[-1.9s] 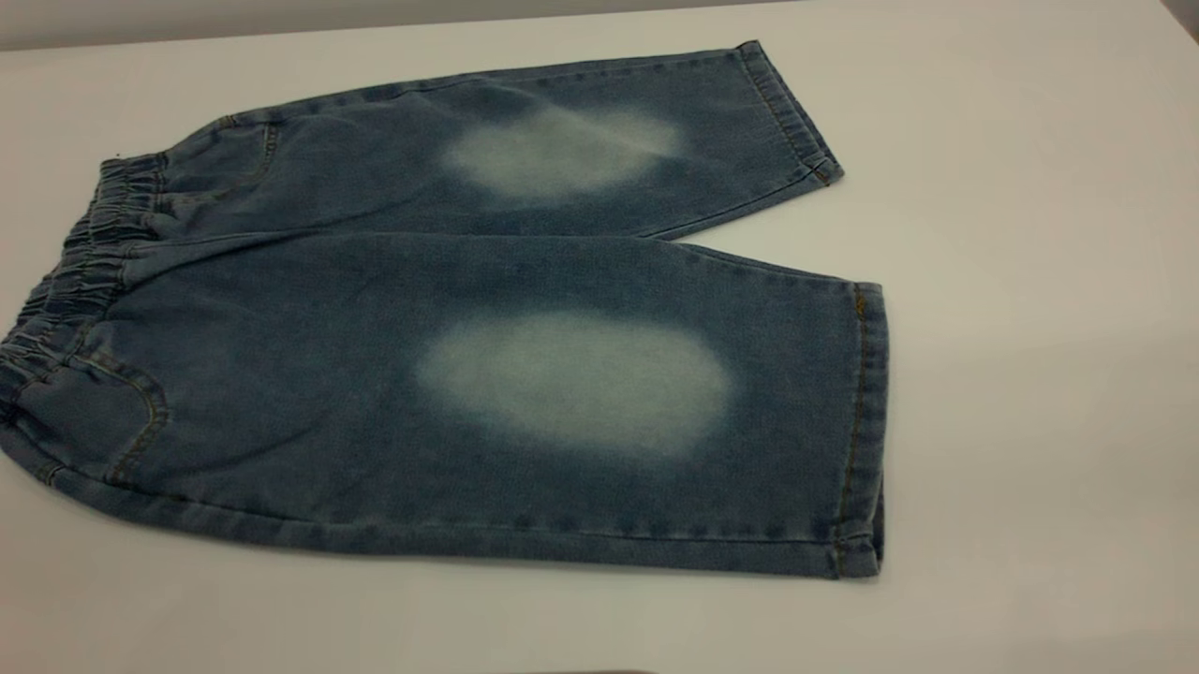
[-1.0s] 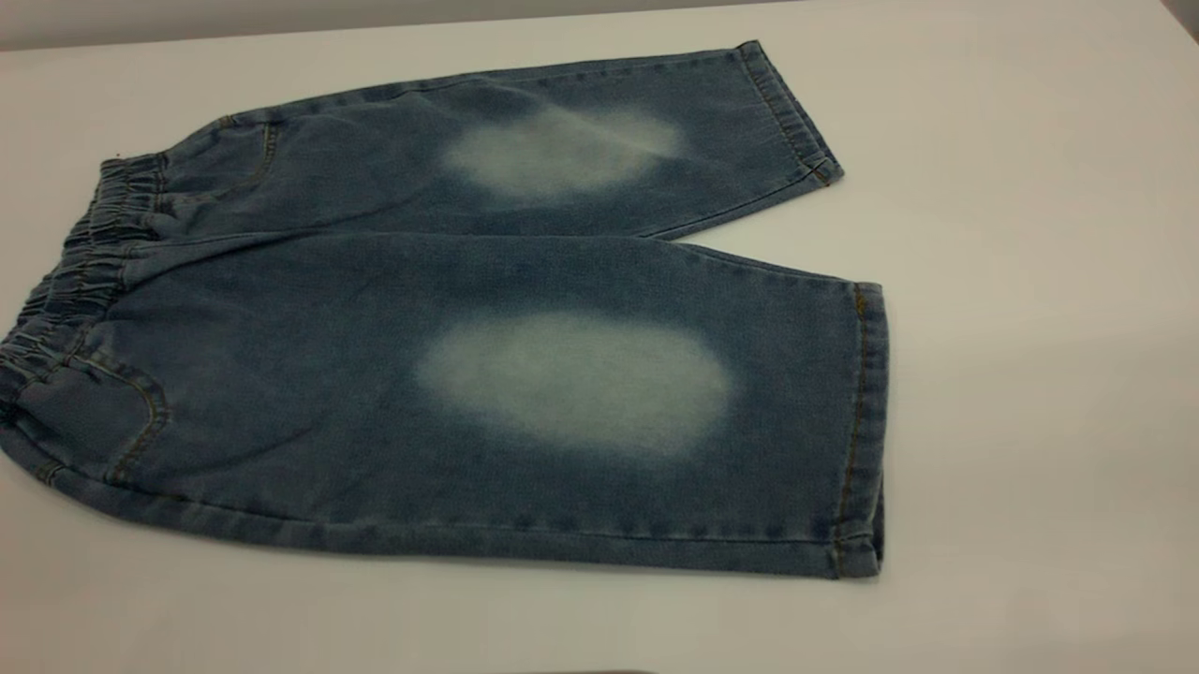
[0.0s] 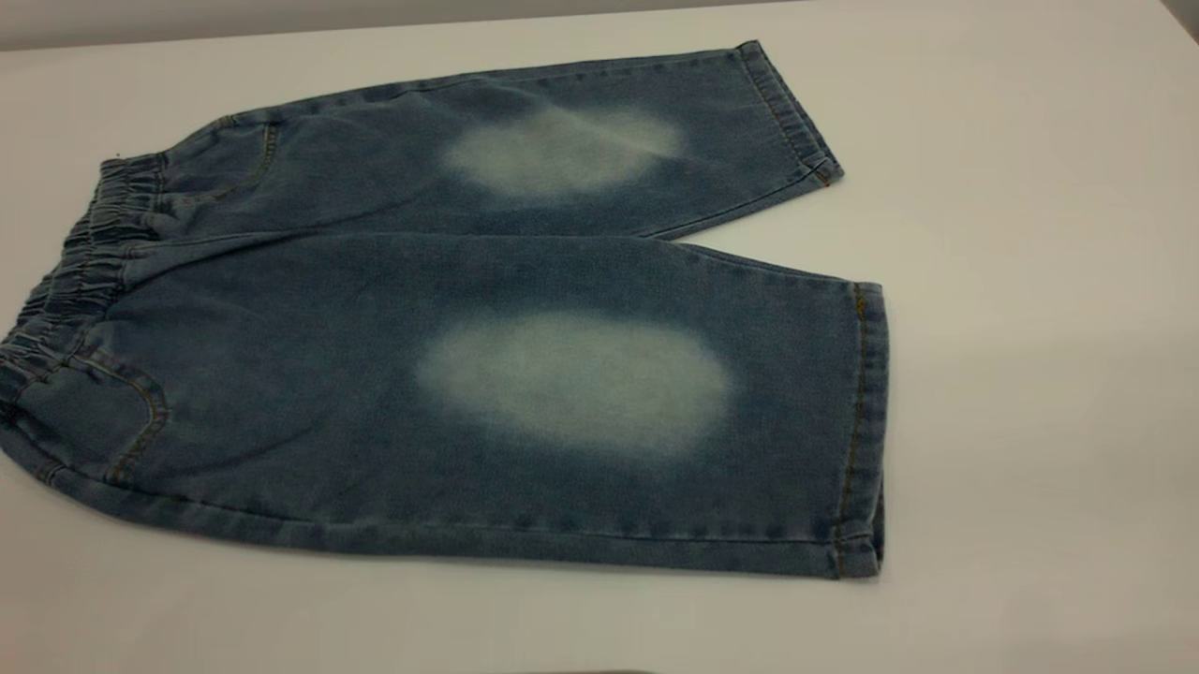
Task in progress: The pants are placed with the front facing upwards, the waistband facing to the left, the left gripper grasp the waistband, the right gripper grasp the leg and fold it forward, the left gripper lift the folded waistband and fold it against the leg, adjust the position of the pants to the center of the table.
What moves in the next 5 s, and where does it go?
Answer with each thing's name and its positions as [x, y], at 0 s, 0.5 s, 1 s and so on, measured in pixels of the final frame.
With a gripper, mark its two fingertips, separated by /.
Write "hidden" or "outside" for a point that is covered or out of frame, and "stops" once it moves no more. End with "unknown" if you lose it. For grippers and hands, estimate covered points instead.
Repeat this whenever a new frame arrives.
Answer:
left gripper: outside outside outside outside outside outside outside [71, 382]/[58, 392] [101, 290]/[88, 298] [110, 268]/[97, 278] [108, 272]/[95, 281]
right gripper: outside outside outside outside [1089, 151]/[1194, 197] [1085, 146]/[1190, 195] [1081, 141]/[1186, 192] [1070, 152]/[1174, 209] [981, 396]/[1084, 464] [842, 569]/[947, 629] [790, 555]/[869, 600]

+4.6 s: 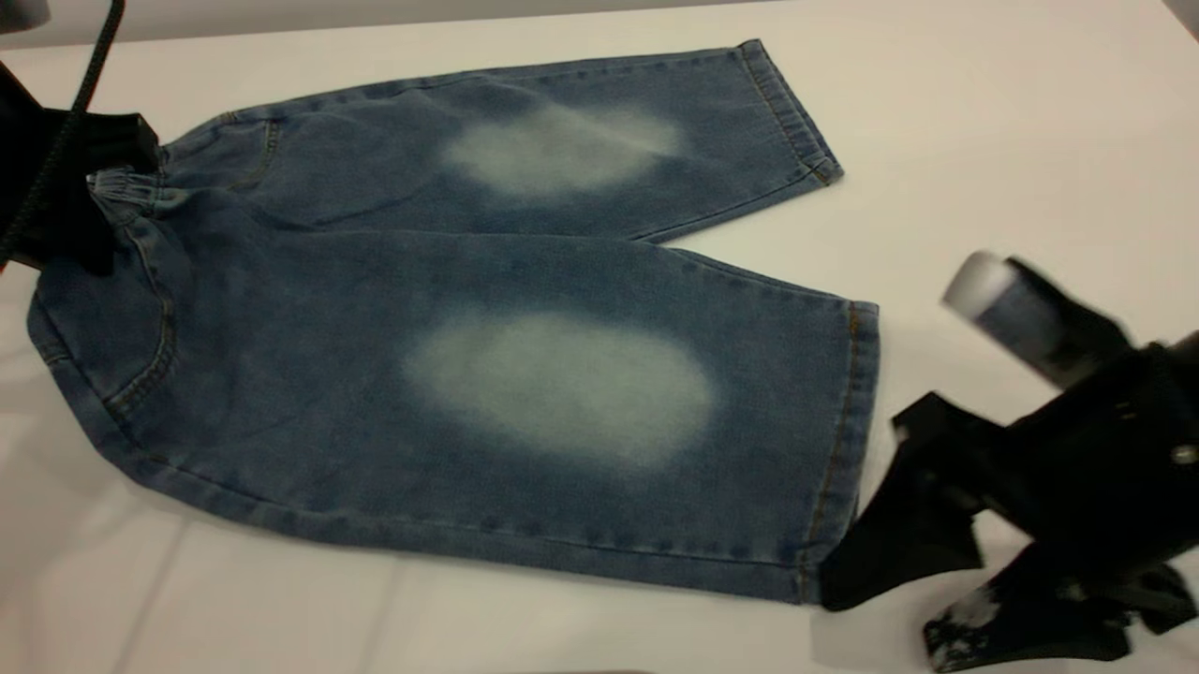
blue denim pants: [467, 320] [466, 316] [465, 312] [429, 272] [430, 224] [460, 186] [468, 159] [468, 149] stops
left gripper: [111, 268]/[97, 277] [107, 272]/[94, 281] [104, 277]/[91, 285] [90, 244]/[77, 252] [116, 187]/[102, 196] [146, 137]/[133, 149] [143, 162]/[130, 176] [168, 142]/[156, 158] [185, 97]/[154, 125] [186, 57]/[121, 105] [132, 34]/[69, 107]
right gripper: [824, 588]/[929, 646] [785, 550]/[861, 594] [746, 513]/[792, 541] [707, 371]/[738, 402] [663, 138]/[689, 169] [654, 37]/[672, 61] [677, 32]/[691, 55] [702, 37]/[714, 60] [706, 42]/[712, 65] [696, 44]/[692, 66] [651, 55]/[664, 96]

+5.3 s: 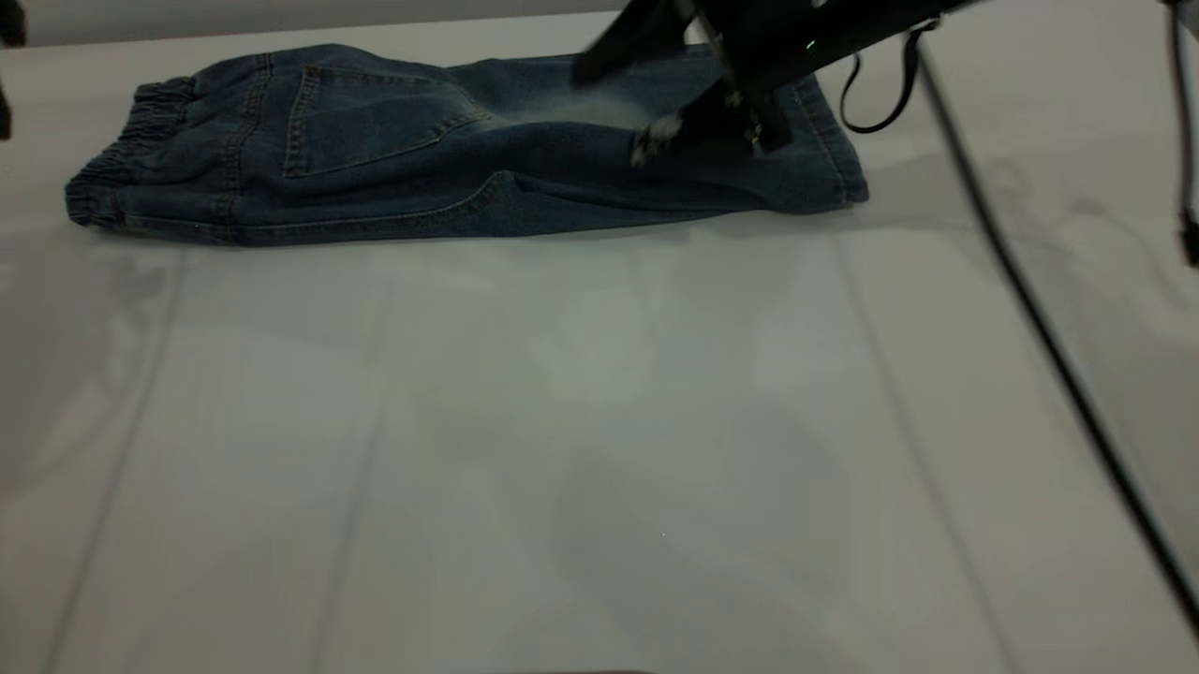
blue denim pants: [459, 148] [459, 148] [459, 148] [459, 148] [464, 144] [471, 140] [478, 140] [488, 144] [509, 161] [540, 175] [580, 186]
left gripper: [22, 41]/[8, 137] [64, 115]/[2, 178] [115, 156]/[45, 216] [153, 169]/[99, 238] [170, 162]/[132, 228] [171, 153]/[150, 198] [158, 122]/[144, 138] [142, 6]/[127, 22] outside outside [633, 24]/[622, 36]
right gripper: [575, 75]/[635, 154] [576, 116]/[655, 154] [577, 136]/[663, 155] [577, 137]/[663, 155] [577, 136]/[663, 155] [560, 108]/[645, 133] [510, 74]/[595, 104] [426, 125]/[512, 145] [392, 227]/[478, 232] outside outside

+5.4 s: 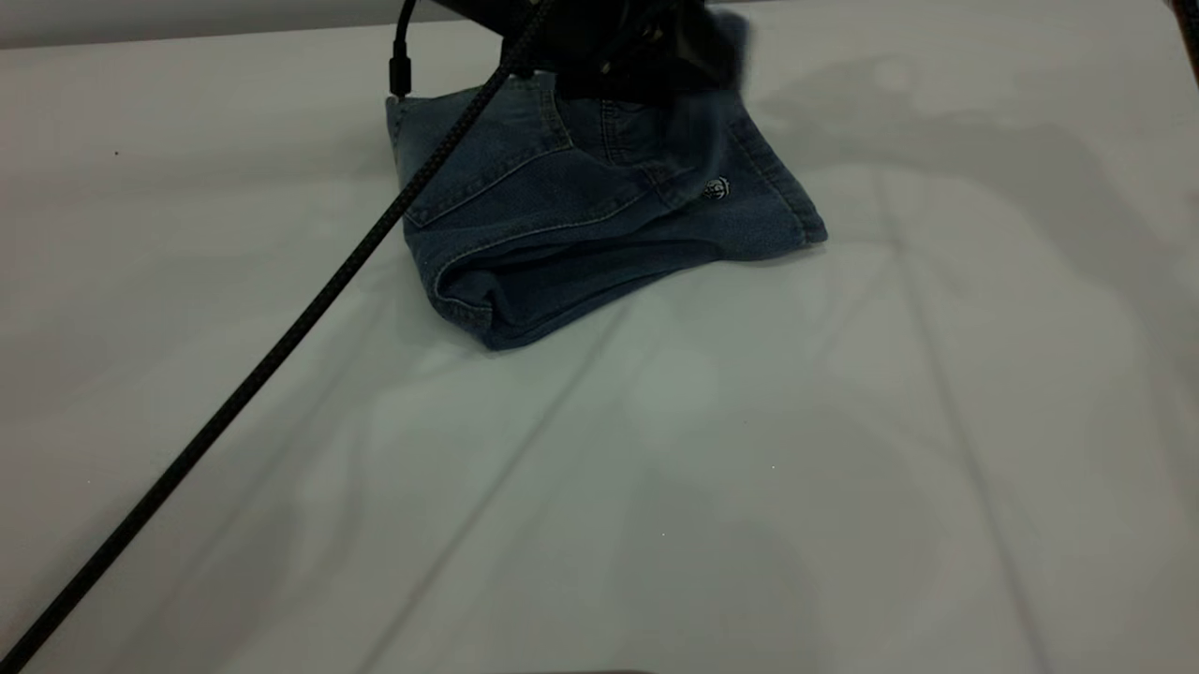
blue denim pants: [588, 180] [595, 183] [596, 183] [598, 207] [589, 229] [555, 243] stops
right gripper: outside outside outside outside [563, 273]/[657, 236] [504, 286]/[613, 260] outside outside outside outside outside

